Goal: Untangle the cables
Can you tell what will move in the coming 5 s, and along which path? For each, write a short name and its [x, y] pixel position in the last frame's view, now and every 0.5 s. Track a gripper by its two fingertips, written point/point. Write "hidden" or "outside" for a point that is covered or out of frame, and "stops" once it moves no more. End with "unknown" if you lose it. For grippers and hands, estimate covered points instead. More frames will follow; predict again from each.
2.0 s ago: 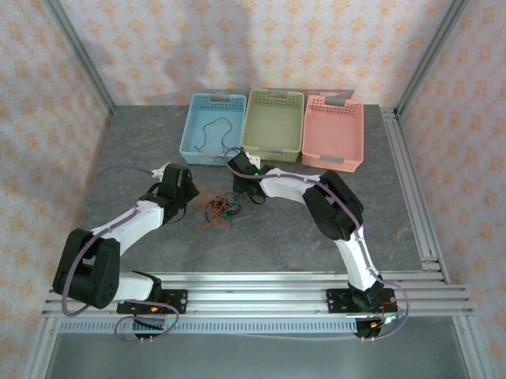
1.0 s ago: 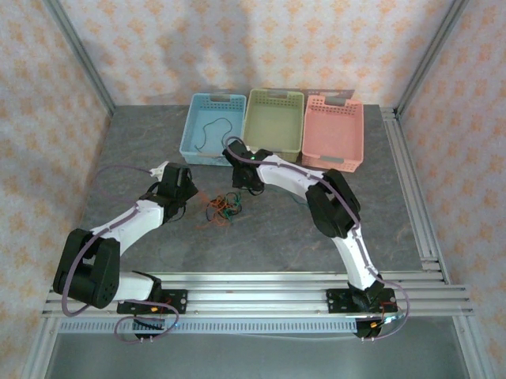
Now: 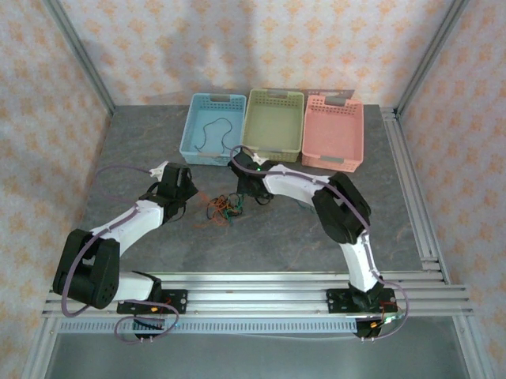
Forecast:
orange cable: [218, 210] [218, 210] [218, 210] [218, 210] [218, 210] [233, 206] [245, 191] [268, 194] [266, 203] [270, 207] [274, 215]
orange cable: [213, 209] [213, 209] [213, 209] [213, 209] [213, 209] [222, 207] [222, 194] [222, 198] [214, 200] [204, 203] [197, 205]
green cable: [265, 195] [266, 193] [264, 195] [264, 195] [264, 195] [281, 183] [317, 175] [372, 188] [403, 197] [425, 208] [419, 204]
black and green cable tangle: [228, 207] [228, 207] [228, 207] [228, 207] [228, 207] [247, 203] [271, 185] [322, 195] [341, 200] [360, 206] [362, 210]
robot's left gripper: [185, 186]/[185, 186] [185, 186]/[185, 186] [185, 186]/[185, 186] [185, 186]/[185, 186] [185, 186]/[185, 186] [185, 186]/[185, 186] [178, 189]/[178, 189] [162, 195]/[162, 195] [152, 197]/[152, 197] [148, 200]/[148, 200] [142, 202]/[142, 202]
robot's right gripper: [246, 187]/[265, 190] [241, 169]/[266, 174] [235, 178]/[255, 181] [243, 186]/[261, 190] [248, 189]/[258, 191] [260, 188]/[260, 188] [319, 167]/[319, 167] [378, 179]/[378, 179] [397, 188]/[397, 188] [411, 188]/[411, 188] [427, 195]/[427, 195]

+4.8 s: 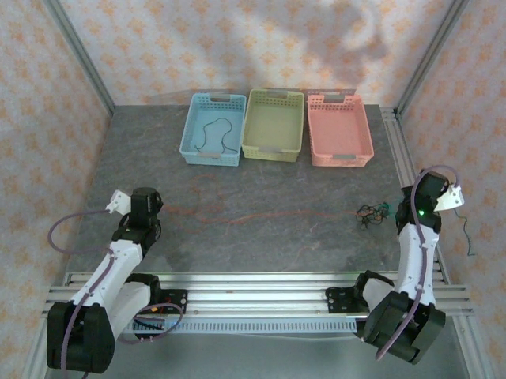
orange cable: [277, 214] [269, 218] [262, 222] [260, 226] stops
green cable: [433, 213] [390, 185] [350, 166] [346, 178] [351, 186] stops
black and green cable tangle: [372, 213] [341, 205] [315, 204] [308, 214] stops
robot's left gripper: [143, 202]/[143, 202] [142, 202]/[142, 202] [145, 203]/[145, 203] [150, 205]/[162, 189] [207, 173]/[229, 171] [236, 210]/[255, 220] [240, 217]/[255, 228] [247, 212]/[267, 224] [245, 223]/[259, 233] [246, 220]/[264, 232] [247, 225]/[259, 233]
robot's right gripper: [424, 197]/[424, 197] [409, 176]/[409, 176] [340, 163]/[340, 163] [334, 179]/[334, 179] [338, 179]/[338, 179] stops

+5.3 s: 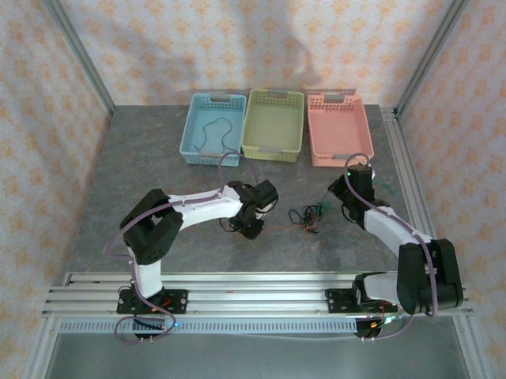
orange cable: [259, 227] [241, 192] [216, 192] [191, 191] [213, 163] [247, 129] [281, 94] [282, 79] [275, 70] [275, 63] [275, 103]
orange cable: [196, 206] [195, 208] [186, 211] [177, 214] [184, 215] [195, 215] [205, 215] stops
green cable: [353, 187] [358, 187] [361, 189] [363, 190] [362, 190] [361, 189] stops
robot's left gripper: [247, 232]/[251, 234] [204, 188]/[204, 188] [157, 185]/[157, 185] [162, 181]/[162, 181] [228, 157]/[228, 157] [240, 149]/[240, 149] [252, 60]/[252, 60] [258, 50]/[258, 50] [255, 42]/[255, 42] [258, 31]/[258, 31] [268, 55]/[268, 55]
robot's right gripper: [339, 183]/[339, 183] [346, 180]/[346, 180] [347, 181]/[347, 181] [351, 184]/[351, 184] [349, 185]/[349, 185] [345, 183]/[345, 183] [344, 184]/[344, 184] stops

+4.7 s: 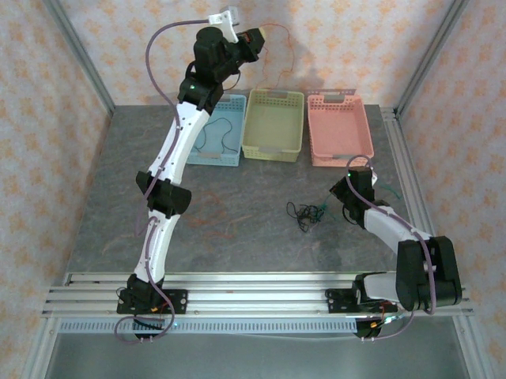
orange cable: [277, 62] [274, 130] [275, 104] [276, 78] [275, 79] [269, 120] [268, 122] stops
orange cable: [209, 216] [209, 216] [209, 216] [209, 216] [209, 216] [209, 216] [209, 216] [209, 216] [209, 216] [209, 216] [232, 171]
robot's left gripper: [259, 30]/[259, 30] [271, 90]/[271, 90] [265, 55]/[265, 55] [259, 33]/[259, 33] [261, 41]/[261, 41] [263, 81]/[264, 81] [254, 111]/[270, 108] [206, 159]/[227, 156] [211, 217]/[233, 218] [231, 216]/[236, 216] [232, 161]/[232, 161]

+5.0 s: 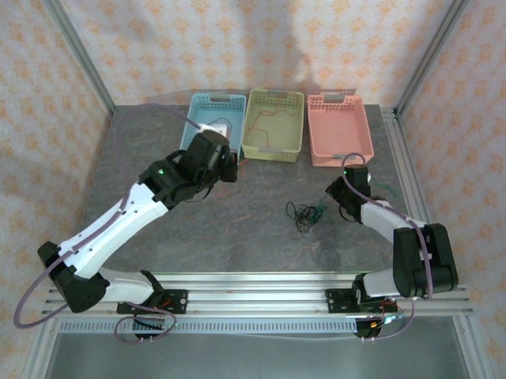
orange cable: [232, 171] [252, 142] [266, 123] [267, 131] [270, 132] stops
robot's left gripper: [231, 159]/[231, 159] [255, 97]/[255, 97] [274, 91]/[274, 91] [269, 103]/[269, 103] [262, 118]/[283, 119] [254, 158]/[276, 160] [282, 207]/[299, 210] [291, 200]/[306, 202] [296, 203]/[307, 204] [303, 202]/[305, 202] [302, 203]/[308, 204]

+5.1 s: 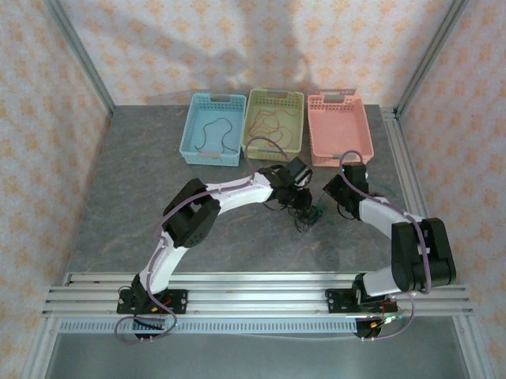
green cable: [353, 188] [352, 188] [355, 188] [356, 186] [346, 180] [336, 174] [325, 143] [314, 119] [330, 123] [333, 127] [330, 122]
black and green cable tangle: [304, 216] [293, 203] [261, 202] [216, 217] [197, 229] [179, 241] [179, 240] [179, 239] [179, 239] [185, 238] [217, 230]
robot's left gripper: [303, 204]/[308, 204] [292, 204]/[292, 204] [177, 173]/[177, 173] [124, 188]/[124, 188] [186, 179]/[186, 179] [208, 190]/[208, 190] [201, 188]/[201, 188] [200, 187]/[200, 187] [200, 188]/[200, 188] [200, 188]/[200, 188] [206, 184]/[206, 184]
robot's right gripper: [333, 186]/[333, 186] [333, 186]/[333, 186] [338, 185]/[339, 185] [352, 185]/[352, 185] [345, 183]/[345, 183] [333, 169]/[333, 169] [330, 114]/[330, 114] [315, 116]/[315, 116] [334, 123]/[334, 123] [335, 128]/[335, 128] [324, 122]/[335, 131]

